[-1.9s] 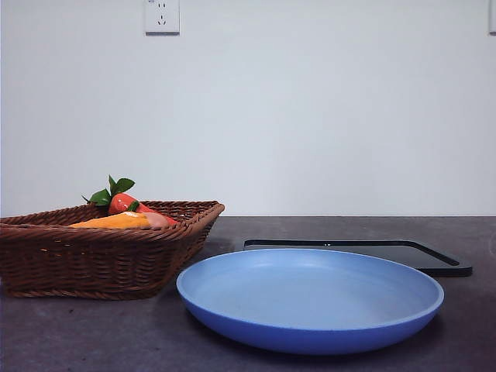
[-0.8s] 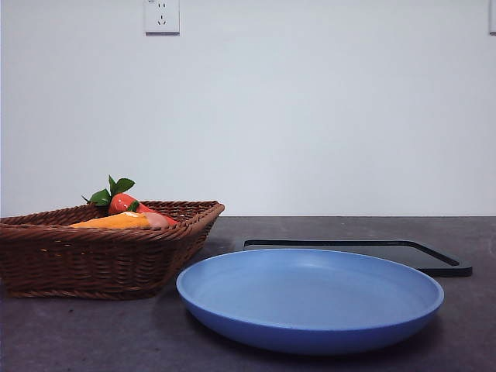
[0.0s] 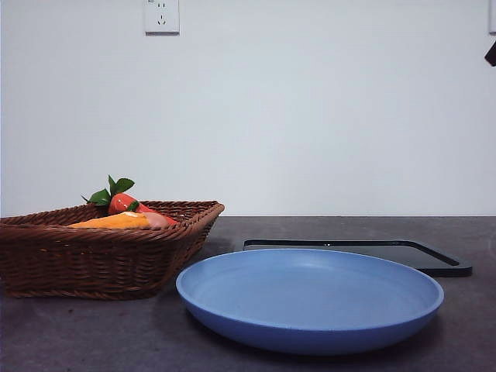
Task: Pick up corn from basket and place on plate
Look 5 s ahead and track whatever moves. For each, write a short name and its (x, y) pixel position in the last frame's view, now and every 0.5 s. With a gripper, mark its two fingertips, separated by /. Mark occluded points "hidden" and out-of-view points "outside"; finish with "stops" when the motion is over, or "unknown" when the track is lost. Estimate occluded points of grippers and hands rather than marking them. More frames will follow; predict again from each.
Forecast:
blue plate: (310, 301) (310, 301) (310, 301) (316, 306) (347, 258) (357, 215) (357, 197) (357, 195) (341, 222) (323, 215) (320, 214)
yellow corn cob: (109, 228) (109, 228) (109, 228) (109, 228) (109, 228) (109, 228) (110, 228) (113, 228) (217, 134) (273, 164) (286, 187)
left gripper: outside outside outside outside (19, 67)/(0, 81) (93, 153)/(52, 162) (128, 223)/(86, 224) (124, 242)/(98, 237) (242, 130)/(202, 136) (305, 161)/(262, 164) (323, 179)/(271, 183)
right gripper: (488, 62)/(494, 95) (426, 131)/(462, 165) (397, 245)/(431, 258) (401, 285)/(415, 286) (428, 226)/(437, 226) (439, 185)/(449, 185) (439, 169)/(450, 170) (437, 167)/(448, 168) (425, 207)/(434, 208) (410, 207)/(418, 209) (407, 205)/(416, 207)

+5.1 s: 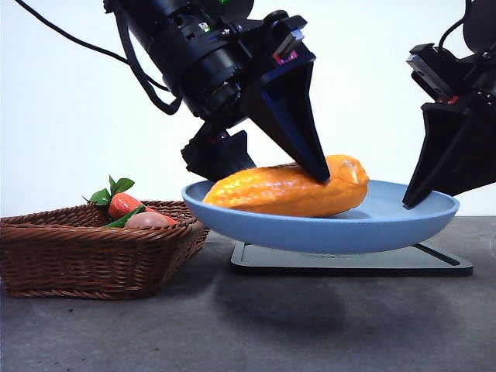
blue plate: (321, 215) (326, 206) (335, 206) (329, 209) (331, 242) stops
yellow corn cob: (287, 188) (317, 187) (346, 199) (334, 204) (334, 234) stops
left gripper: (325, 180)/(270, 184) (321, 84)/(272, 119) (309, 0)/(268, 35) (299, 0)/(261, 3) (298, 0)/(260, 3) (298, 0)/(260, 5) (298, 0)/(259, 5) outside outside outside outside
right gripper: (408, 205)/(416, 207) (411, 202)/(420, 204) (412, 199)/(420, 203) (393, 207)/(400, 211) (395, 238)/(402, 241) (402, 212)/(427, 225) (425, 72)/(449, 95) (420, 15)/(438, 46) (436, 55)/(444, 66) (431, 67)/(438, 71) (415, 60)/(423, 64)

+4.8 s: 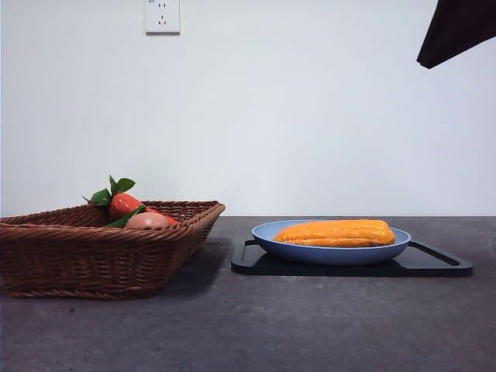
right gripper: (419, 62)/(427, 67) (408, 55)/(415, 60) (394, 46)/(402, 52) (383, 35)/(390, 42) (377, 28)/(383, 35) (375, 26)/(381, 33) (395, 17)/(401, 24) outside outside outside outside

